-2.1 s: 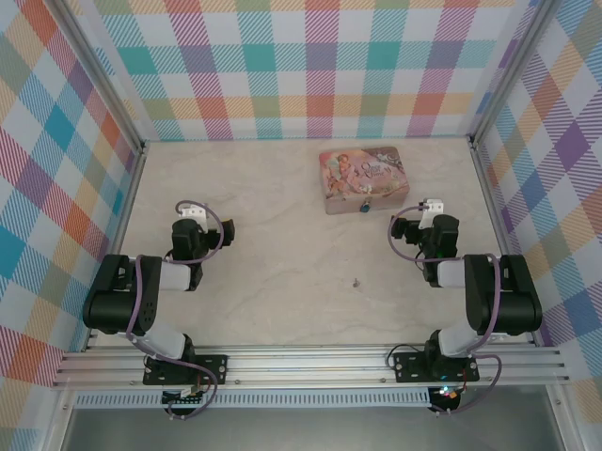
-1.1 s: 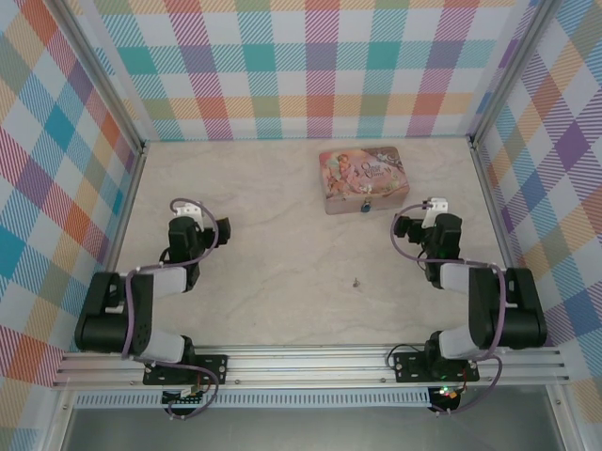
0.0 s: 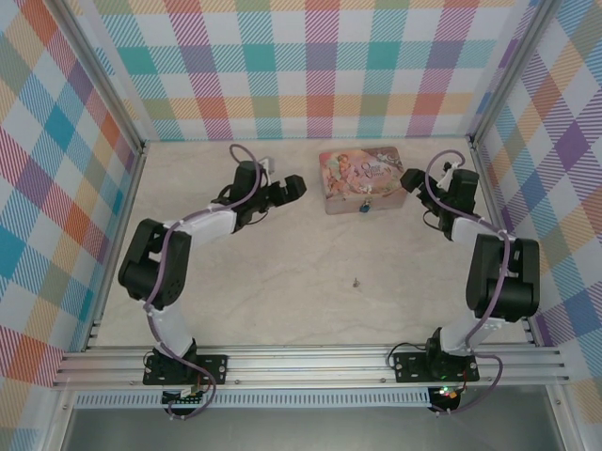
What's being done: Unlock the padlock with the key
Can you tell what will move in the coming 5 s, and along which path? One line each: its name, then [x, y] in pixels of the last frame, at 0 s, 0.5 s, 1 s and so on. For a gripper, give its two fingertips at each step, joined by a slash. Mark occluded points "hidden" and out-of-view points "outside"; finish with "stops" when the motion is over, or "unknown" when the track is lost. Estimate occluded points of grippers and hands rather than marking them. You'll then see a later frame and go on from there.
pink illustrated tin box: [363, 179] [364, 179] [359, 183] [339, 194] [309, 214] [298, 218] stops
small blue padlock: [364, 207] [366, 206] [362, 210] [340, 222] [315, 243] [305, 247] stops
robot's left gripper: [280, 194]/[303, 186] [316, 183]/[337, 175] [325, 186]/[347, 178] [298, 202]/[323, 193] [265, 231]/[291, 222] [256, 226]/[281, 215] [253, 212]/[278, 201] [245, 216]/[271, 206] stops
robot's right gripper: [406, 175]/[425, 191] [400, 167]/[417, 182] [387, 173]/[404, 185] [360, 192]/[378, 200] [326, 211]/[346, 215] [335, 216]/[359, 220] [355, 270]/[371, 274] [349, 278]/[362, 280] [350, 283]/[359, 284] [355, 284]/[357, 285] [357, 281]/[358, 281]

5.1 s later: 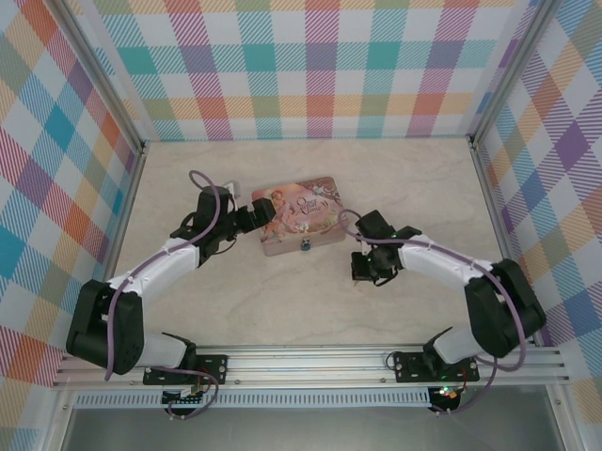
small metal key: [356, 282] [348, 243] [328, 220] [310, 215] [307, 213] [308, 214] [308, 214] [309, 211] [309, 200] [307, 182] [309, 179]
robot's left gripper: [245, 219]/[270, 208] [273, 213]/[285, 193] [301, 214]/[299, 192] [308, 215]/[303, 194] [309, 212]/[305, 197] [308, 210]/[306, 201] [308, 209]/[306, 204] [307, 208]/[307, 207] [303, 187]/[303, 187] [307, 172]/[307, 172] [311, 166]/[311, 166]
robot's right gripper: [357, 276]/[357, 276] [345, 226]/[346, 226] [324, 201]/[324, 201] [307, 200]/[308, 200] [303, 199]/[304, 199] [306, 203]/[307, 203] [309, 206]/[309, 206] [310, 207]/[311, 207] [329, 199]/[340, 199] [326, 186]/[330, 181] [313, 187]/[314, 183]

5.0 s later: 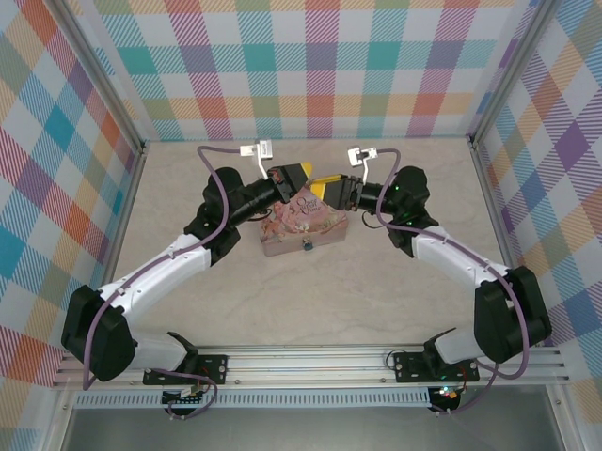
small blue padlock: [308, 244] [307, 245] [306, 245] [306, 245] [306, 245] [306, 245] [307, 245] [306, 245] [306, 245] [305, 241] [295, 232]
small metal key: [309, 179] [309, 179] [309, 179] [309, 179] [309, 179] [309, 179] [309, 179] [313, 192] [324, 210] [332, 215] [335, 218]
robot's left gripper: [311, 166]/[311, 166] [311, 165]/[311, 165] [312, 164]/[312, 164] [312, 165]/[312, 165] [312, 164]/[312, 164] [312, 164]/[312, 164] [313, 163]/[313, 163] [296, 176]/[311, 174] [270, 238]/[293, 232] [278, 254]/[303, 246] [268, 231]/[294, 227]
robot's right gripper: [313, 187]/[314, 183] [311, 184]/[311, 183] [310, 184]/[310, 183] [310, 183]/[310, 183] [310, 183]/[310, 182] [309, 183]/[310, 182] [310, 182]/[310, 182] [312, 192]/[312, 192] [327, 214]/[328, 214] [334, 215]/[334, 215] [337, 216]/[337, 216]

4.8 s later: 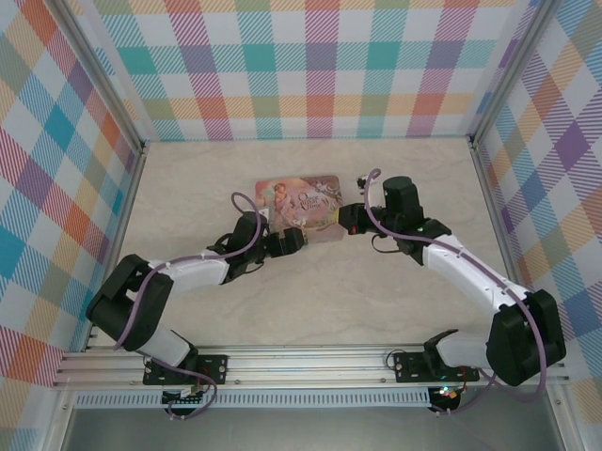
pink illustrated tin box: [300, 210] [298, 201] [297, 200] [297, 200] [298, 199] [299, 198] [300, 196] [299, 197] [299, 198] [300, 202] [301, 206]
small blue padlock: [303, 239] [291, 228] [290, 227] [291, 228] [291, 227] [293, 225] [294, 224] [293, 225] [293, 227] [296, 230] [299, 233]
small metal key: [334, 215] [338, 221] [343, 225] [344, 225] [344, 225] [344, 225] [344, 226] [345, 228] [344, 232] [340, 243] [335, 254]
robot's left gripper: [273, 241]/[299, 235] [267, 221]/[293, 220] [274, 231]/[297, 237] [275, 236]/[296, 241] [278, 228]/[297, 233] [284, 224]/[298, 228] [284, 224]/[298, 228] [287, 225]/[296, 226] [287, 228]/[293, 229] [289, 233]/[295, 233] [294, 240]/[299, 239]
robot's right gripper: [336, 214]/[336, 214] [339, 221]/[340, 221] [345, 227]/[346, 227] [346, 226]/[346, 226] [346, 226]/[346, 226] [346, 226]/[347, 226] [346, 226]/[346, 226] [346, 227]/[347, 227] [347, 234]/[347, 234] [346, 245]/[346, 245] [338, 262]/[339, 261]

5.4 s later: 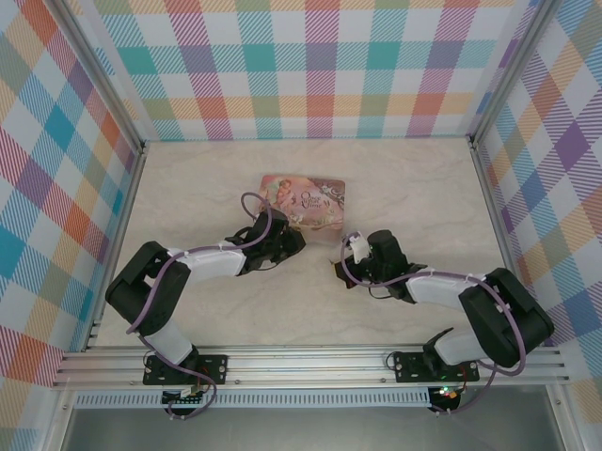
small metal key: [331, 262] [322, 258] [318, 255] [315, 253] [312, 250] [311, 249] [311, 249] [310, 248] [310, 246] [309, 242] [309, 239]
robot's right gripper: [333, 266]/[334, 266] [326, 262]/[326, 262] [318, 261]/[319, 261] [315, 260]/[316, 260] [314, 257]/[314, 257] [313, 256]/[313, 255] [314, 255]/[314, 254] [313, 254]/[314, 254] [312, 253]/[312, 253] [312, 251]/[312, 251] [310, 241]/[311, 241]

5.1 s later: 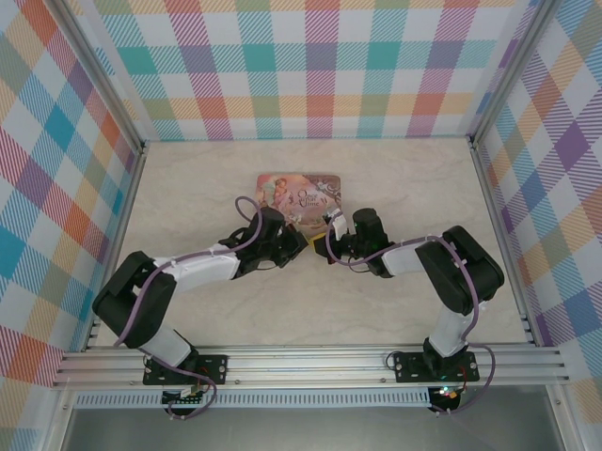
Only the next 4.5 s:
pink illustrated tin box: [298, 207] [298, 207] [298, 205] [300, 199] [301, 195] [301, 195] [301, 195] [298, 206] [296, 217] [293, 225]
small blue padlock: [300, 236] [300, 236] [298, 235] [295, 227] [293, 222] [292, 222] [295, 223] [291, 234] [287, 246] [283, 256]
small metal key: [309, 239] [316, 237] [323, 235] [327, 236] [331, 234] [338, 232] [344, 234] stops
robot's left gripper: [307, 244]/[307, 244] [284, 245]/[299, 237] [262, 231]/[286, 221] [262, 214]/[288, 208] [271, 223]/[297, 224] [295, 184]/[321, 187] [299, 194]/[325, 199] [300, 205]/[325, 213] [291, 224]/[317, 232] [268, 235]/[296, 242]
robot's right gripper: [311, 242]/[311, 241] [320, 245]/[320, 244] [326, 240]/[326, 240] [329, 241]/[329, 241] [333, 239]/[333, 238] [340, 237]/[341, 237] [347, 239]/[347, 239] stops

